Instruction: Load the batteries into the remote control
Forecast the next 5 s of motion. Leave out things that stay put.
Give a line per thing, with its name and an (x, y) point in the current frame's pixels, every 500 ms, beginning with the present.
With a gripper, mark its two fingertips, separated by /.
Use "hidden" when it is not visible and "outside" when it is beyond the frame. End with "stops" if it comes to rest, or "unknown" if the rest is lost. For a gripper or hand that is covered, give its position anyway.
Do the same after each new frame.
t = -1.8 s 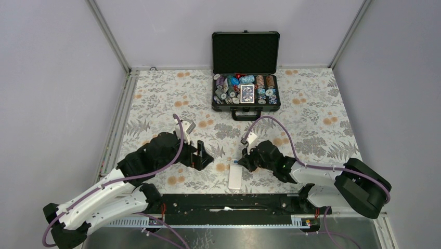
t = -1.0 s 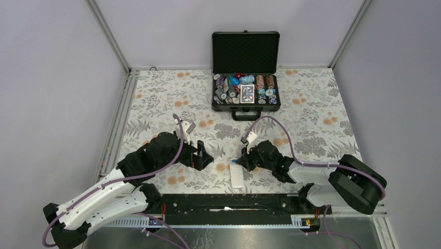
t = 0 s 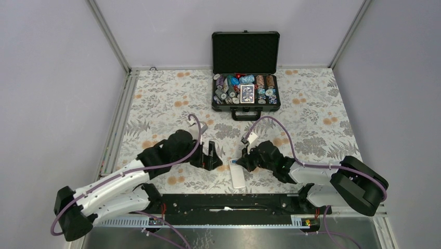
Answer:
robot's left gripper: (206, 157)/(222, 162) (219, 161)/(232, 163) (226, 162)/(234, 162) (228, 162)/(230, 162) stops

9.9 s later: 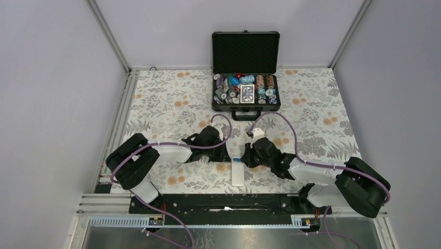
robot's left gripper: (230, 160)/(231, 160) (230, 160)/(231, 160) (230, 160)/(231, 160) (230, 160)/(231, 160) (231, 160)/(231, 160) (231, 160)/(231, 160) (231, 160)/(231, 160) (232, 160)/(232, 160) (233, 160)/(233, 160) (232, 160)/(233, 160) (239, 159)/(241, 159)

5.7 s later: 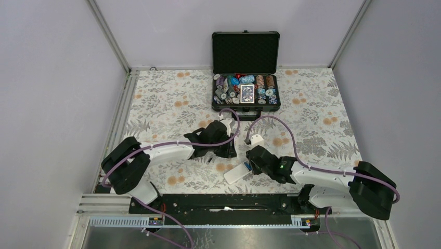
robot's left gripper: (233, 154)/(236, 155) (229, 160)/(232, 160) (227, 164)/(231, 165) (230, 168)/(233, 169) (230, 171)/(234, 172) (231, 171)/(235, 172) (231, 171)/(235, 172) (231, 171)/(235, 172) (231, 171)/(235, 172) (231, 171)/(235, 172) (227, 170)/(231, 171)
robot's right gripper: (250, 164)/(253, 163) (249, 165)/(251, 164) (247, 165)/(249, 164) (246, 167)/(249, 166) (244, 167)/(247, 166) (245, 165)/(245, 165) (244, 164)/(247, 163) (244, 166)/(247, 164) (243, 165)/(246, 164) (241, 163)/(245, 162) (244, 166)/(248, 165)

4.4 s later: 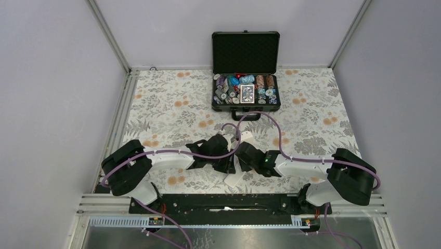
robot's left gripper: (231, 171)/(235, 172) (228, 171)/(232, 172) (225, 170)/(229, 171) (229, 173)/(234, 175) (234, 180)/(237, 181) (235, 180)/(238, 181) (236, 179)/(239, 180) (233, 179)/(237, 180) (231, 160)/(237, 162) (235, 157)/(241, 158) (232, 162)/(237, 163)
robot's right gripper: (241, 163)/(245, 162) (243, 165)/(247, 164) (245, 167)/(248, 167) (245, 170)/(248, 169) (246, 172)/(248, 172) (248, 173)/(249, 173) (256, 176)/(257, 176) (261, 172)/(263, 172) stops

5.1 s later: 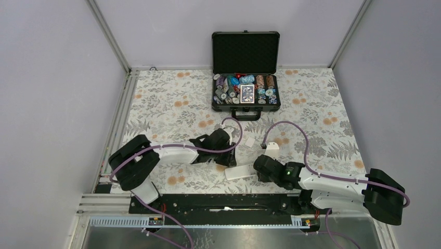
robot's left gripper: (231, 163)/(236, 164) (230, 169)/(234, 170) (230, 173)/(234, 174) (222, 173)/(227, 174) (221, 166)/(226, 167) (217, 164)/(222, 165) stops
robot's right gripper: (258, 174)/(262, 173) (257, 175)/(261, 175) (258, 175)/(260, 175) (261, 173)/(261, 173) (252, 164)/(252, 164) (249, 159)/(249, 159) (251, 166)/(251, 166) (251, 164)/(251, 164) (250, 163)/(250, 163) stops

